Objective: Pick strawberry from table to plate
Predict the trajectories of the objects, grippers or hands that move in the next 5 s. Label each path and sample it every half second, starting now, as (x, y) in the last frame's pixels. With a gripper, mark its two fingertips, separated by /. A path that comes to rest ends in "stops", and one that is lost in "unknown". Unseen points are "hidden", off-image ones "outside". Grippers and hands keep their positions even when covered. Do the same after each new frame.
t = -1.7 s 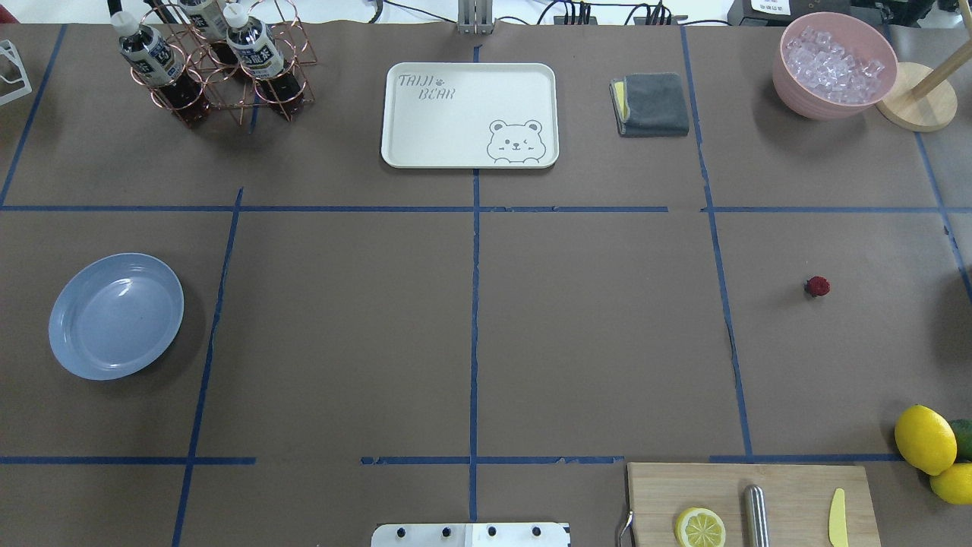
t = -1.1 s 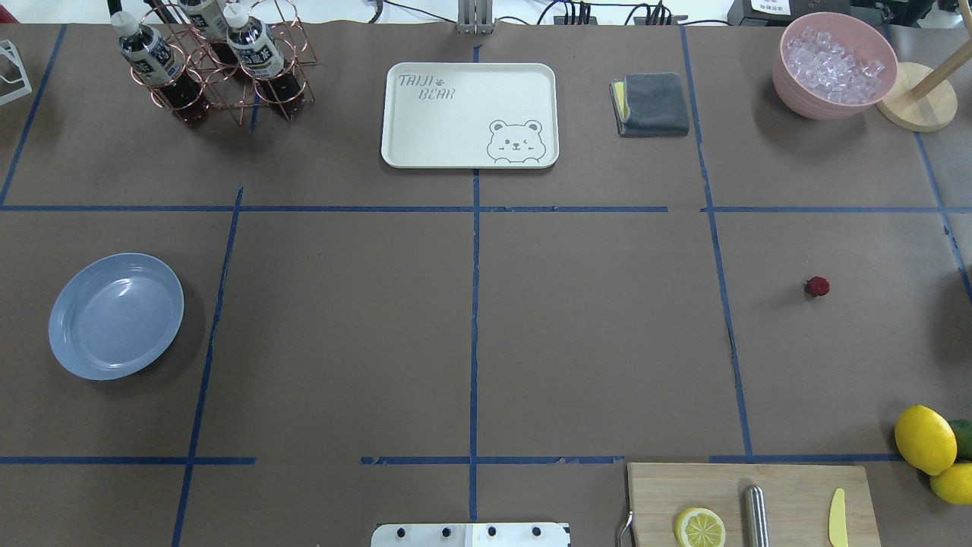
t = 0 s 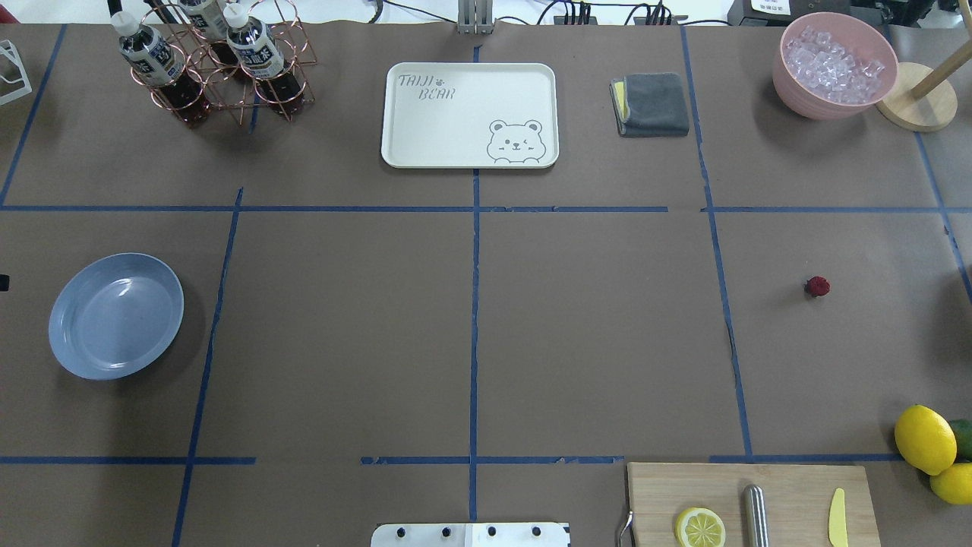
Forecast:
blue plate: (117, 316) (117, 316) (117, 316) (117, 316) (117, 316) (123, 317) (165, 263) (225, 212) (342, 226) (437, 275) (451, 290)
robot's left gripper: outside/(2, 281) (12, 302)/(58, 301) (39, 313)/(78, 310) (54, 315)/(76, 314) (57, 316)/(73, 315) (65, 317)/(68, 317) (74, 289)/(77, 288) (154, 216)/(157, 215) (299, 253)/(301, 252) (405, 326)/(408, 324) (410, 337)/(417, 333)
robot's right gripper: outside outside outside outside outside outside outside outside outside (915, 191)/outside (894, 197)/(955, 207)

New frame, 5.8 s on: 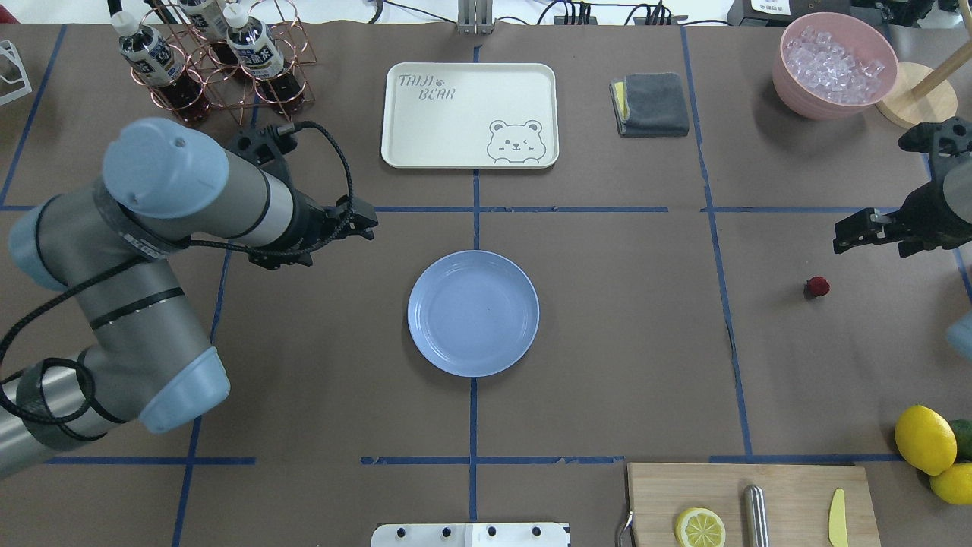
red strawberry: (817, 287) (817, 287) (817, 287) (817, 287) (817, 287) (815, 286) (807, 281) (804, 278) (665, 249) (569, 261) (507, 285)
robot's left gripper: (313, 260)/(370, 237) (269, 212)/(328, 194) (246, 196)/(306, 180) (236, 194)/(297, 180) (234, 194)/(295, 180) (229, 188)/(290, 173) (194, 163)/(260, 152) (119, 125)/(190, 131) (4, 98)/(77, 118) outside outside
robot's right gripper: (837, 253)/(897, 256) (820, 278)/(878, 278) (801, 286)/(857, 285) (786, 281)/(840, 279) (792, 284)/(837, 283) (809, 289)/(827, 288) (793, 278)/(811, 278) (742, 243)/(760, 244) (648, 229)/(667, 231) (546, 264)/(565, 266) (487, 286)/(506, 286)

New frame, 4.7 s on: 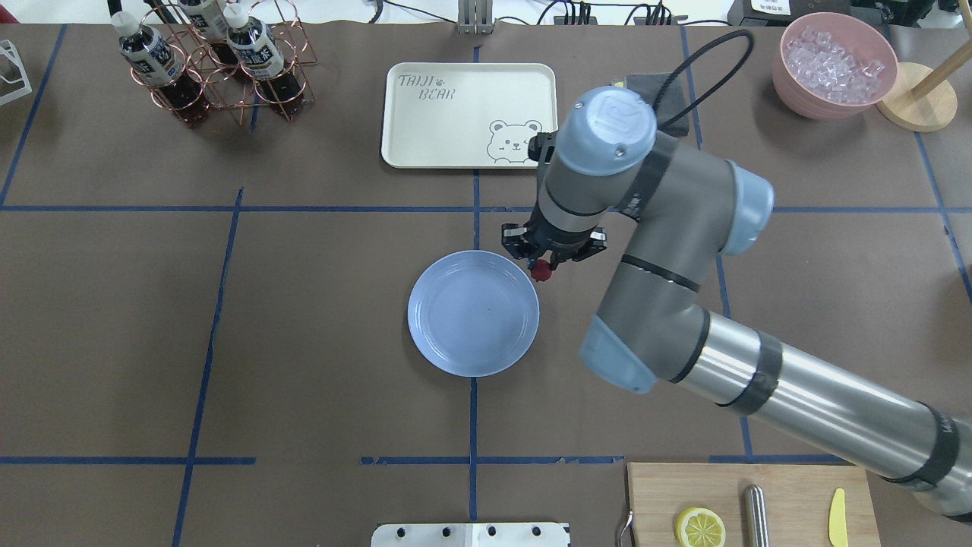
red strawberry: (541, 269) (488, 294) (479, 303) stops
robot's right gripper: (520, 271)/(538, 271) (475, 293)/(494, 293) (464, 305)/(483, 305) (446, 308)/(499, 307) (491, 255)/(555, 253) (698, 211)/(767, 195) (891, 197)/(955, 181) outside outside outside outside

